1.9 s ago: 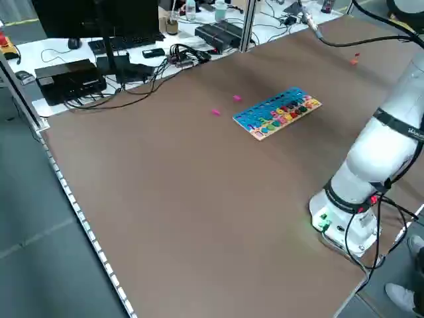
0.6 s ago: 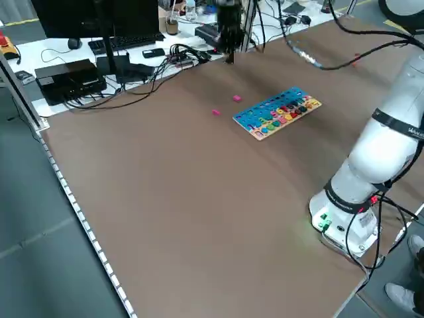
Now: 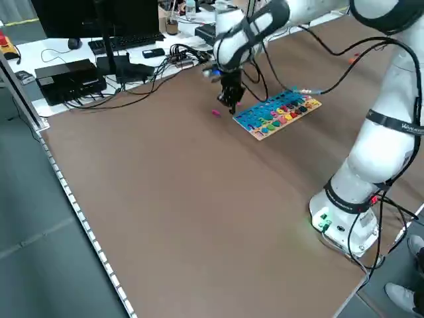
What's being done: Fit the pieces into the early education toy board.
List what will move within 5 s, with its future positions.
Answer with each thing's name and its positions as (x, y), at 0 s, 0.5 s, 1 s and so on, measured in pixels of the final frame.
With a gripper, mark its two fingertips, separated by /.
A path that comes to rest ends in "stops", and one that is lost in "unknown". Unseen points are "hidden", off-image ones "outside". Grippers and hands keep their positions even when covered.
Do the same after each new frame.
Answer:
colorful puzzle board: (278, 113) (278, 113) (278, 113) (285, 109) (294, 104) (303, 98) (312, 93) (319, 88) stops
left gripper: (232, 114)/(235, 111) (238, 121)/(240, 119) (243, 129)/(246, 126) (254, 126)/(256, 123) (265, 119)/(268, 117) (277, 110)/(280, 107) (289, 100)/(291, 97) (294, 92)/(297, 89) (273, 93)/(279, 90) (251, 95)/(260, 90) (234, 96)/(244, 91)
right gripper: outside outside (356, 48)/(362, 49) (356, 51)/(361, 51) (356, 55)/(360, 54) (354, 58)/(360, 56) (353, 60)/(359, 58) (352, 62)/(358, 59) stops

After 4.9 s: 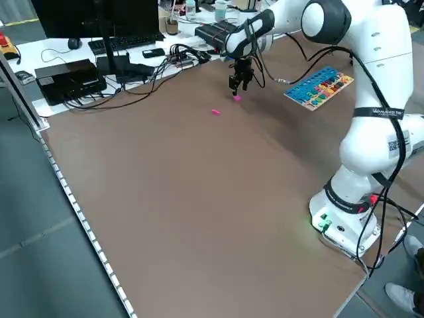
pink puzzle piece: (237, 98) (237, 98) (237, 98) (237, 98) (237, 98) (237, 98) (237, 98) (237, 98) (238, 97) (240, 95) (273, 86)
left gripper: (235, 95)/(245, 90) (232, 99)/(242, 94) (232, 101)/(240, 96) (232, 102)/(240, 97) (233, 102)/(240, 97) (233, 101)/(240, 97) (233, 101)/(240, 97) (234, 101)/(240, 97) (235, 99)/(241, 96) (237, 97)/(242, 93) (271, 87)/(275, 85)

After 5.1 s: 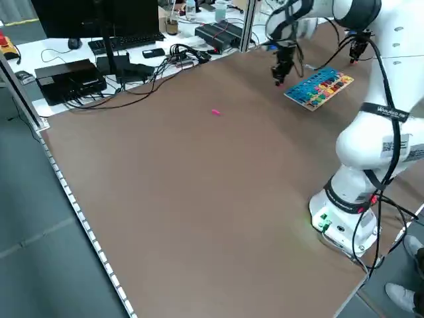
pink puzzle piece: (280, 84) (295, 92) (311, 100) (310, 102) (310, 103) (312, 104) stops
orange puzzle piece: (354, 62) hidden hidden hidden hidden hidden hidden (339, 80) stops
left gripper: (278, 85)/(282, 83) (293, 93)/(297, 91) (309, 101)/(313, 99) (308, 103)/(312, 100) (308, 104)/(312, 102) (310, 105)/(314, 102) stops
right gripper: (351, 64)/(356, 61) (348, 60)/(353, 58) (344, 57)/(349, 55) (337, 66)/(341, 64) (331, 74)/(335, 72) (333, 77)/(337, 74) (334, 79)/(338, 77) (336, 82)/(340, 79) stops

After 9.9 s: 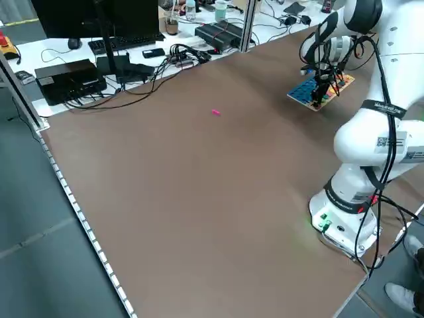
right gripper: (336, 81)/(342, 78) (334, 78)/(340, 76) (333, 76)/(339, 73) (331, 74)/(338, 72) (330, 74)/(336, 71) stops

